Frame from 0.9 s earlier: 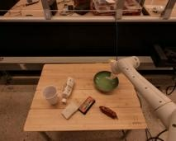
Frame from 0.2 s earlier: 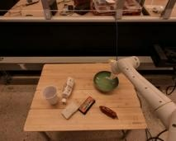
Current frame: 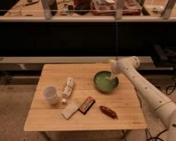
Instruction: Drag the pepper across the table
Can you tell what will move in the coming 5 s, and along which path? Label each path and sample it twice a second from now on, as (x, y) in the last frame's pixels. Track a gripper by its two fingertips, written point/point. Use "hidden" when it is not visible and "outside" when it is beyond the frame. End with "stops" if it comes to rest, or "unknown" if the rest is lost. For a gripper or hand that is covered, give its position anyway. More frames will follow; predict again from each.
robot's right gripper: (111, 76)/(109, 61) (111, 76)/(109, 61) (111, 76)/(109, 61) (111, 78)/(108, 62) (113, 84)/(111, 67) (114, 86)/(113, 68) (116, 92)/(114, 74) (119, 98)/(118, 81) (118, 103)/(116, 85) (115, 109)/(113, 91) (117, 116)/(115, 97)

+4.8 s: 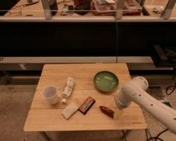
dark red pepper: (108, 112) (108, 112) (108, 112) (106, 115) (103, 113) (97, 113) (91, 114) (87, 113) (84, 109) (83, 102) (81, 97)
orange and black box: (87, 105) (87, 105) (87, 105) (87, 105) (87, 105) (87, 105) (87, 105) (86, 104) (84, 101) (82, 96) (79, 92)
white rectangular block: (70, 110) (70, 110) (70, 110) (70, 110) (70, 110) (70, 110) (70, 110) (69, 110) (68, 108) (68, 107) (68, 107)
robot's right gripper: (115, 115)/(112, 96) (117, 118)/(117, 99) (113, 122)/(112, 106) (110, 119)/(109, 110) (108, 118)/(107, 108) (101, 114)/(101, 110) (95, 112)/(94, 109) (91, 111)/(90, 108) (89, 107)/(88, 104) (88, 100)/(87, 97) (85, 95)/(84, 93)

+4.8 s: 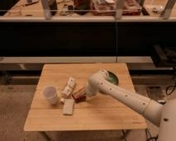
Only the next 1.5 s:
dark red pepper: (82, 98) (80, 95) (78, 92) (76, 89)
orange and black box: (80, 93) (78, 90) (76, 88) (75, 85)
white tube: (68, 89) (66, 89) (65, 89) (63, 88)
robot's right gripper: (86, 97)/(85, 94) (84, 93)/(83, 91) (82, 89)/(81, 87) (81, 88)/(80, 85)

